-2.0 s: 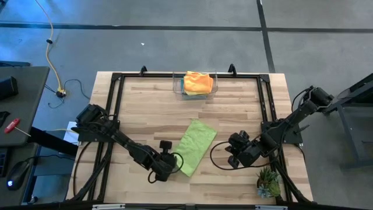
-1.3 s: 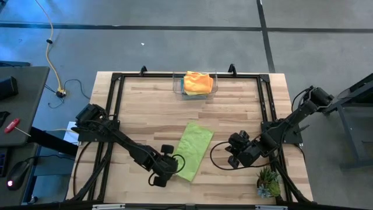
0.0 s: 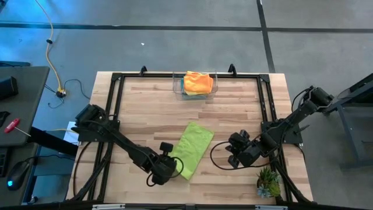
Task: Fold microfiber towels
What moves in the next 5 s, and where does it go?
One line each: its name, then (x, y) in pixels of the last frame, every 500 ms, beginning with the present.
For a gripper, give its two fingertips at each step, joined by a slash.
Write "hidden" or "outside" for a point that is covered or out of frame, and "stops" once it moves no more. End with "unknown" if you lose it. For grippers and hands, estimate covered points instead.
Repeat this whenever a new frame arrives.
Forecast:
robot's left gripper: (171, 163)/(171, 163) (169, 166)/(169, 166) (168, 163)/(168, 164) (162, 165)/(161, 167) (160, 165)/(160, 165) (162, 167)/(162, 167) (161, 164)/(161, 164) (160, 165)/(160, 165) (172, 173)/(172, 173) (189, 179)/(189, 179) (188, 178)/(188, 178)
robot's right gripper: (225, 149)/(225, 149) (226, 148)/(226, 148) (225, 148)/(225, 148) (218, 152)/(218, 152) (213, 144)/(213, 144) (209, 128)/(209, 128) (205, 117)/(205, 117) (210, 137)/(210, 137) (213, 152)/(213, 152) (216, 161)/(216, 161) (209, 173)/(209, 169)

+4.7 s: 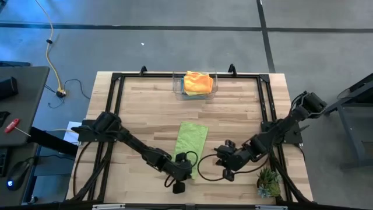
robot's left gripper: (191, 178)/(191, 178) (178, 177)/(178, 177) (166, 174)/(166, 174) (162, 174)/(162, 174) (162, 173)/(162, 174) (166, 167)/(164, 173) (172, 165)/(170, 171) (170, 165)/(170, 165) (166, 167)/(166, 167) (169, 148)/(169, 148) (169, 145)/(170, 145)
robot's right gripper: (216, 165)/(216, 164) (204, 178)/(203, 172) (191, 185)/(189, 178) (194, 180)/(192, 174) (193, 178)/(193, 176) (192, 176)/(192, 176) (192, 175)/(192, 175) (192, 173)/(192, 173) (194, 173)/(194, 173) (192, 152)/(192, 152) (193, 140)/(193, 140)

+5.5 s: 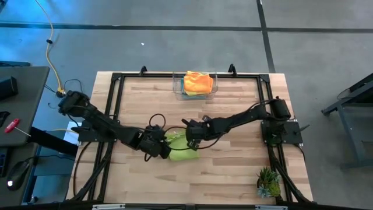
robot's left gripper: (167, 138)/(171, 143) (166, 143)/(167, 146) (167, 142)/(169, 145) (165, 146)/(166, 150) (165, 146)/(166, 148) (164, 146)/(164, 146) (163, 144)/(165, 148) (163, 139)/(166, 146) (166, 141)/(167, 144) (162, 143)/(162, 143) (164, 139)/(165, 140)
robot's right gripper: (192, 135)/(195, 130) (191, 141)/(191, 140) (193, 136)/(197, 133) (191, 138)/(195, 134) (186, 137)/(187, 137) (185, 137)/(185, 137) (181, 135)/(181, 135) (180, 139)/(180, 139) (179, 138)/(179, 138) (182, 132)/(182, 132) (182, 131)/(183, 130)

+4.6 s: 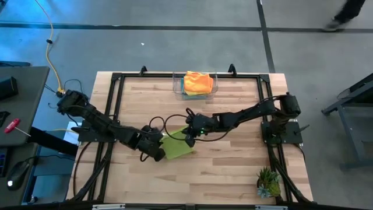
green microfiber towel: (177, 143) (177, 143) (177, 143) (177, 143) (177, 143) (178, 142) (180, 143) (182, 145) (184, 146) stops
robot's left gripper: (163, 142)/(163, 143) (163, 139)/(165, 141) (163, 146)/(164, 149) (168, 156)/(168, 157) (168, 151)/(168, 158) (171, 152)/(171, 159) (168, 153)/(169, 154) (175, 157)/(175, 157) (182, 157)/(182, 157) (183, 158)/(183, 158) (176, 147)/(177, 151)
robot's right gripper: (182, 132)/(182, 132) (182, 131)/(183, 129) (188, 131)/(190, 127) (188, 131)/(188, 130) (187, 130)/(188, 129) (189, 128)/(189, 127) (190, 132)/(190, 131) (195, 162)/(193, 152) (189, 159)/(188, 149) (189, 155)/(188, 152) (187, 153)/(187, 153)

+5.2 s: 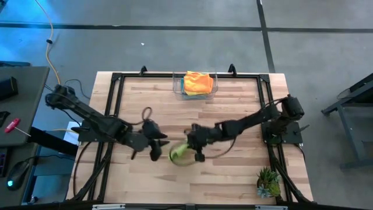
green microfiber towel: (182, 149) (175, 107) (183, 79) (184, 77) (186, 79) (190, 80) (194, 81) (196, 82) stops
robot's left gripper: (168, 138)/(170, 143) (150, 129)/(150, 130) (147, 116)/(147, 116) (147, 110)/(147, 110) stops
robot's right gripper: (185, 148)/(185, 148) (178, 103)/(178, 103) (186, 75)/(186, 75) (183, 73)/(183, 73) (192, 74)/(192, 74) (196, 74)/(196, 74) (202, 79)/(203, 79) (203, 69)/(209, 68) (195, 82)/(196, 81) (194, 78)/(194, 78) (189, 77)/(189, 77)

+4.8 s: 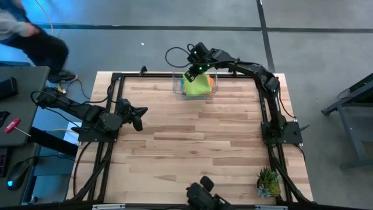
robot's right gripper: (189, 74)/(189, 74) (191, 79)/(191, 79) (203, 68)/(203, 68) (207, 80)/(207, 80) (202, 70)/(202, 70) (202, 81)/(202, 81) (195, 73)/(195, 73) (193, 80)/(193, 80) (201, 74)/(201, 74) (206, 81)/(206, 81) (190, 81)/(190, 81)

